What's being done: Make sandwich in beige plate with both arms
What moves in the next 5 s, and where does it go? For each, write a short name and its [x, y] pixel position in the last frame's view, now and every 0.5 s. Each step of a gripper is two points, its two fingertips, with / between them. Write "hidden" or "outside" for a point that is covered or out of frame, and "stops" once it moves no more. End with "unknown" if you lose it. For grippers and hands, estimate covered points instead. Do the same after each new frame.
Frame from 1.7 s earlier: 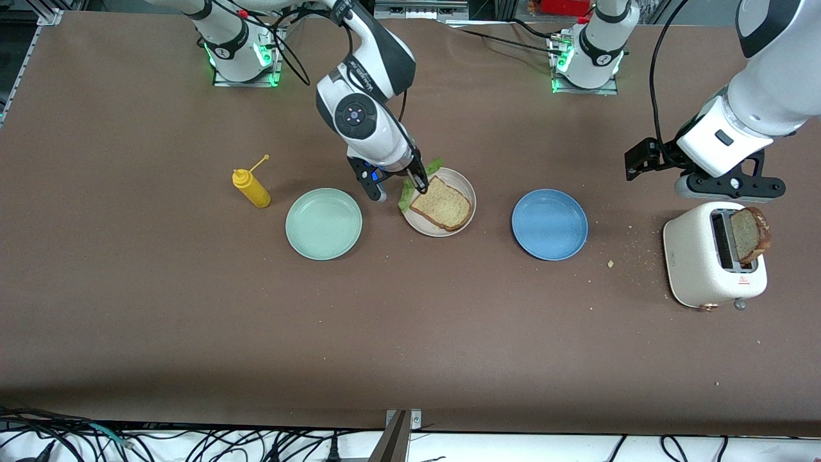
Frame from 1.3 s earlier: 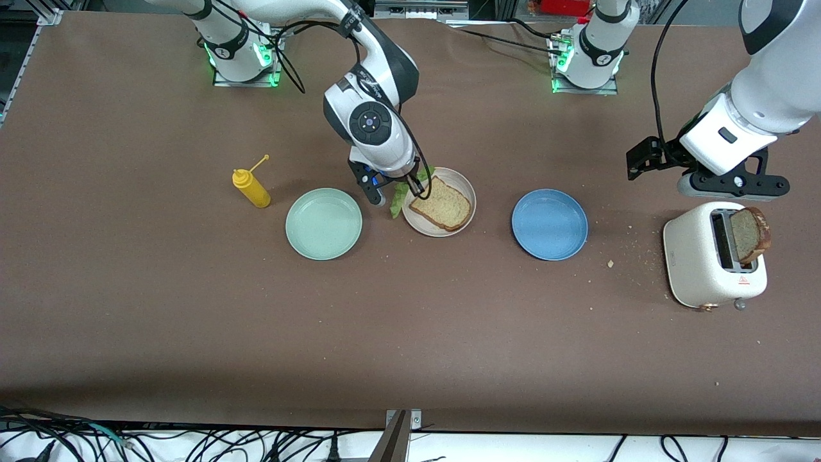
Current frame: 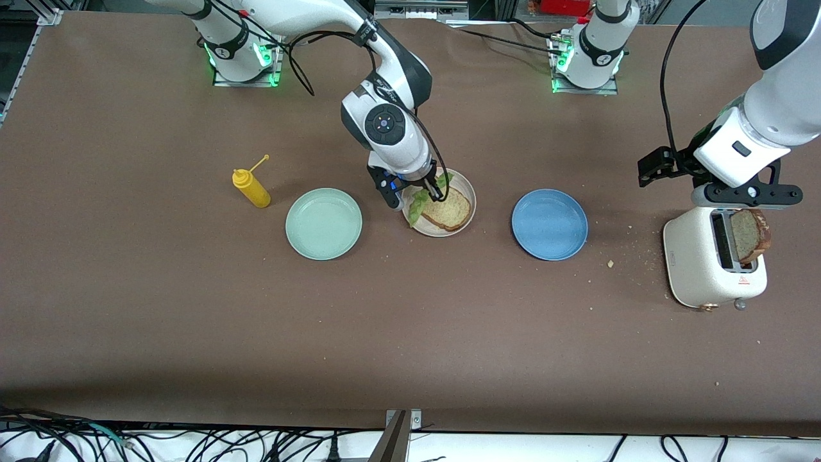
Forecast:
green lettuce leaf: [426, 200] [434, 215] stops
slice of toasted bread: [748, 235] [748, 235] [748, 235] [748, 235] [748, 235] [748, 235] [748, 235] [748, 235] [753, 232] [736, 227] [626, 220]
robot's left gripper: [642, 181]/[692, 183] [643, 181]/[692, 183] [643, 181]/[693, 183] [653, 183]/[704, 184] [687, 189]/[742, 187] [727, 206]/[783, 206] [745, 231]/[795, 235] [735, 233]/[769, 236] [756, 223]/[762, 224] [768, 210]/[773, 211] [644, 207]/[647, 209]
robot's right gripper: [431, 186]/[434, 189] [431, 179]/[445, 203] [430, 182]/[447, 211] [339, 187]/[367, 214] [202, 201]/[244, 212] [119, 206]/[165, 210] [96, 192]/[143, 195] [97, 195]/[144, 197] [81, 196]/[130, 199] stops

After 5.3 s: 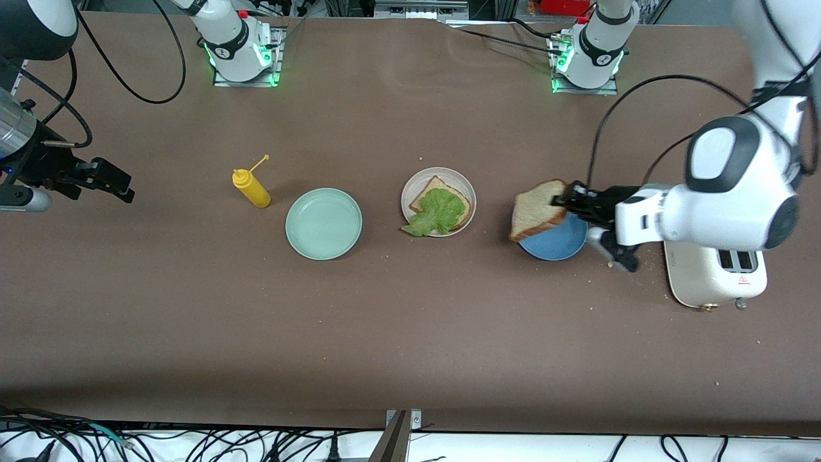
slice of toasted bread: [539, 210] [454, 198] [436, 200] [438, 204] stops
robot's left gripper: [558, 200]/[560, 202] [465, 191]/[467, 193] [451, 195]/[452, 197] [457, 196]/[461, 207] [485, 210]/[494, 229] [544, 219]/[566, 243] [607, 214]/[651, 230] [643, 179]/[696, 191] [637, 167]/[687, 177] [645, 168]/[696, 178] [651, 169]/[702, 178]

